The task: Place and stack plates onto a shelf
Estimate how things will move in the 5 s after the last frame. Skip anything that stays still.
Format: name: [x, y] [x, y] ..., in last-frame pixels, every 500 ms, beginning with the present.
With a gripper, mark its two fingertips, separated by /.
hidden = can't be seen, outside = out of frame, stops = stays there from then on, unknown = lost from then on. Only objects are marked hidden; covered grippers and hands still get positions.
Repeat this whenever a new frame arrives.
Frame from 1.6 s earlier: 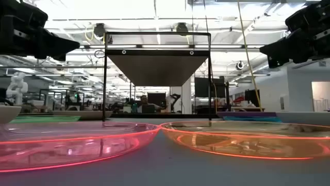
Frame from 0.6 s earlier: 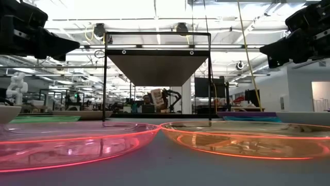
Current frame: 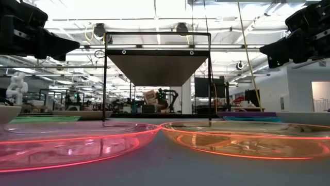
robot's right gripper: [261, 60]/[261, 60] [261, 60]/[261, 60] [261, 60]/[261, 60] [261, 60]/[261, 60] [261, 60]/[261, 60] [261, 60]/[261, 60] [261, 60]/[261, 60] [261, 59]/[261, 59] [261, 59]/[261, 59] [261, 49]/[261, 49] [254, 51]/[254, 51]

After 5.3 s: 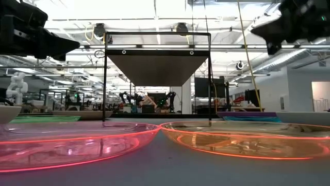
robot's left gripper: [79, 45]/[79, 45] [79, 41]/[79, 41] [79, 41]/[79, 41] [84, 35]/[84, 35] outside outside outside outside outside outside outside
robot's right gripper: [250, 31]/[250, 31] [241, 0]/[241, 0] outside [242, 12]/[242, 12] [255, 43]/[255, 43] [254, 69]/[254, 69] [263, 73]/[263, 73] [280, 79]/[280, 79] [325, 106]/[325, 106] outside outside

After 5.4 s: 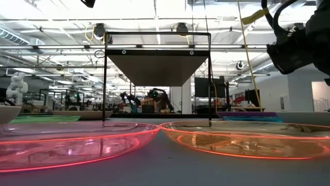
grey plate: [317, 118] [320, 118] [322, 110] [323, 97] [322, 86] [315, 69] [284, 48] [224, 37] [179, 25] [160, 16] [157, 24]
robot's left gripper: outside outside outside outside outside outside outside outside [97, 1]/[97, 1] stops
robot's right gripper: outside outside outside outside outside outside [319, 20]/[319, 20] [232, 26]/[232, 26] [183, 27]/[183, 27] [165, 18]/[165, 18] [162, 25]/[162, 25]

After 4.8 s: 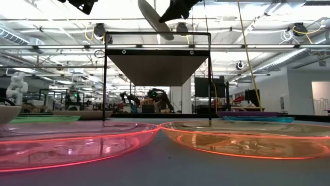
grey plate: [156, 19] [156, 36] [152, 51] hidden hidden hidden hidden hidden hidden hidden hidden
robot's left gripper: outside outside outside outside outside outside outside outside [100, 6]/[100, 6] [90, 38]/[90, 38] [53, 85]/[52, 84]
robot's right gripper: [160, 22]/[160, 22] [163, 39]/[163, 39] [157, 62]/[157, 62] [162, 65]/[162, 65] [164, 67]/[164, 67] [163, 66]/[163, 66] [165, 67]/[164, 66] [163, 64]/[163, 63] [178, 32]/[178, 33] [225, 35]/[224, 36] [235, 28]/[233, 31]

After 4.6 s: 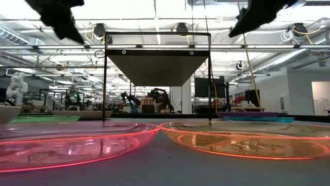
translucent green plate: [42, 120] [42, 120] [42, 120] [42, 120] [42, 120] [47, 119] [52, 107] [57, 92] [62, 78] [70, 53] [103, 30]
robot's left gripper: [84, 45]/[84, 45] [51, 91]/[48, 89] [44, 105]/[37, 105] [47, 117]/[40, 120] [43, 123]/[37, 126] [41, 124]/[41, 124] [47, 111]/[46, 111] [52, 90]/[52, 90] [56, 66]/[56, 66] [65, 43]/[65, 43] [94, 20]/[94, 20]
robot's right gripper: [229, 36]/[228, 37] [235, 29]/[233, 31] [235, 31]/[232, 33] stops

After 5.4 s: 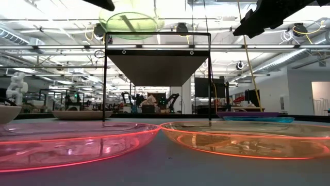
translucent green plate: [131, 20] [145, 23] [154, 38] [157, 44] [158, 50] stops
robot's left gripper: [114, 10]/[114, 10] [126, 7]/[126, 7] [139, 31]/[139, 31] [145, 31]/[144, 31] [146, 36]/[144, 36] [155, 38]/[154, 38] [151, 49]/[152, 49] [138, 62]/[139, 62] [126, 64]/[127, 64] [128, 68]/[128, 68] [129, 67]/[129, 67]
robot's right gripper: [235, 32]/[232, 34] [235, 32]/[232, 34] [235, 32]/[232, 34] [235, 32]/[232, 34] [235, 32]/[232, 34] [214, 47]/[214, 48] [191, 59]/[191, 59] [190, 62]/[190, 62] [191, 61]/[191, 61] stops

